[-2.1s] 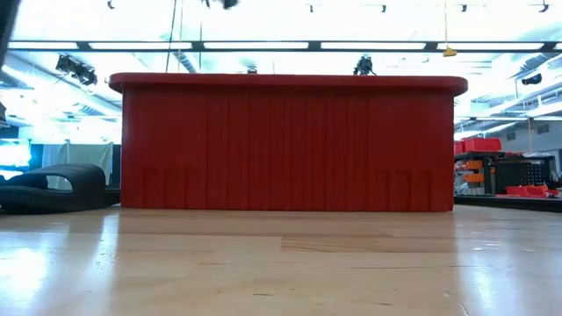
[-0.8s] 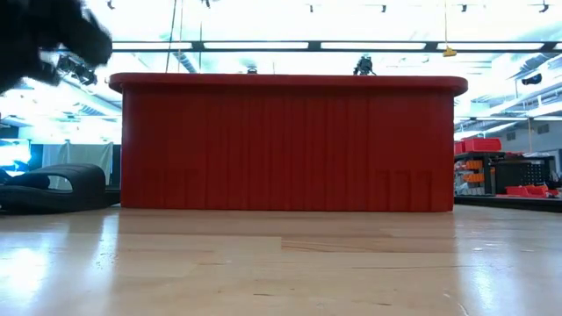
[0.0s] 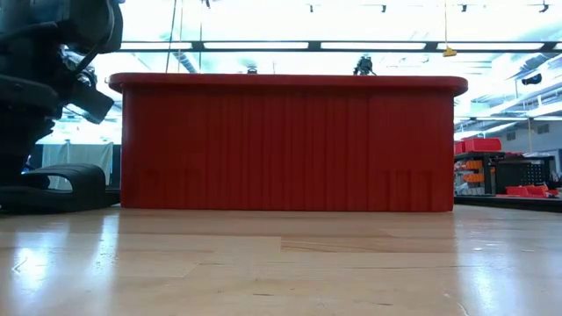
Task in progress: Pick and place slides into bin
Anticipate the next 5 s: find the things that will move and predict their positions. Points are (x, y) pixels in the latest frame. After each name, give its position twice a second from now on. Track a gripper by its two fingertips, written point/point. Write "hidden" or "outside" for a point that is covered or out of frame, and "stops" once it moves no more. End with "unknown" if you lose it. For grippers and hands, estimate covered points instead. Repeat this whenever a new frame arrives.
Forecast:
black slide sandal: (54, 190) (54, 190) (54, 190) (54, 183) (105, 98) (189, 6) (207, 33) (237, 95) hidden hidden hidden
left gripper: (4, 193)/(14, 183) (21, 198)/(35, 187) (25, 198)/(35, 190) (43, 181)/(51, 174) (53, 142)/(61, 136) outside (207, 30)/(214, 26) (244, 89)/(251, 87) (264, 140)/(271, 138) (268, 157)/(277, 155) (279, 147)/(289, 144)

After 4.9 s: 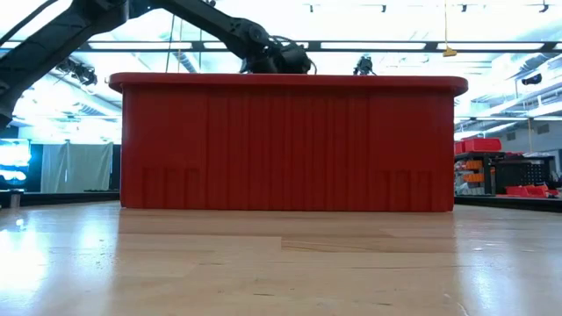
left gripper: (270, 171)/(283, 169) (313, 50)/(312, 48) outside outside outside outside outside outside outside outside outside

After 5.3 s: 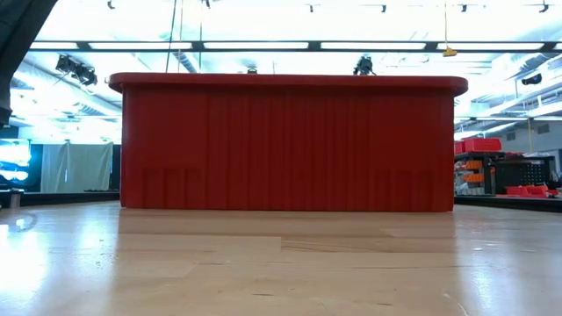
black slide sandal: hidden (483, 19) (412, 10) (305, 42) (239, 84) hidden hidden hidden hidden hidden hidden
right gripper: outside outside outside outside (240, 79)/(247, 85) (242, 107)/(254, 115) (244, 136)/(260, 146) (237, 74)/(247, 86) (233, 36)/(239, 50) outside outside

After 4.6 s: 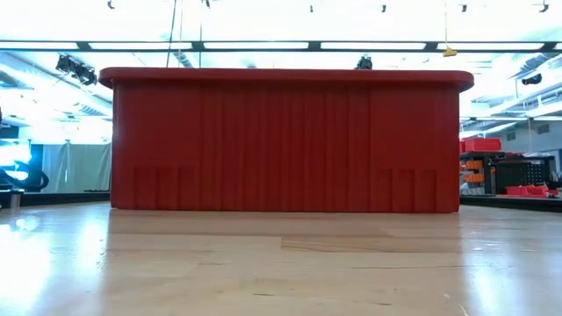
black and gray slide sandal: hidden hidden hidden (4, 213) (13, 218) (37, 193) (212, 7) (275, 10) (314, 58) hidden hidden
left gripper: outside outside outside outside outside outside outside outside (327, 71)/(332, 72) (336, 103)/(342, 101) (340, 119)/(346, 117)

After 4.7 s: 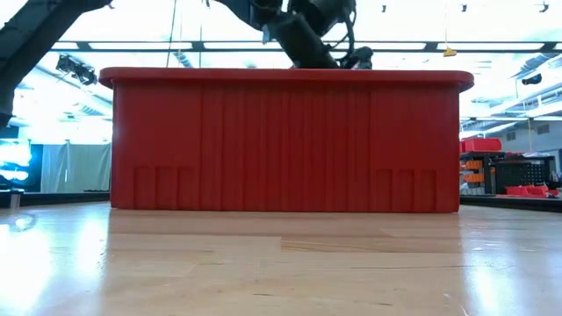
left gripper: (342, 124)/(349, 121) (338, 116)/(345, 114) (334, 109)/(340, 106) (330, 101)/(336, 98) (332, 142)/(347, 137) (327, 162)/(350, 154) (315, 134)/(342, 123) (306, 90)/(331, 73) outside outside outside

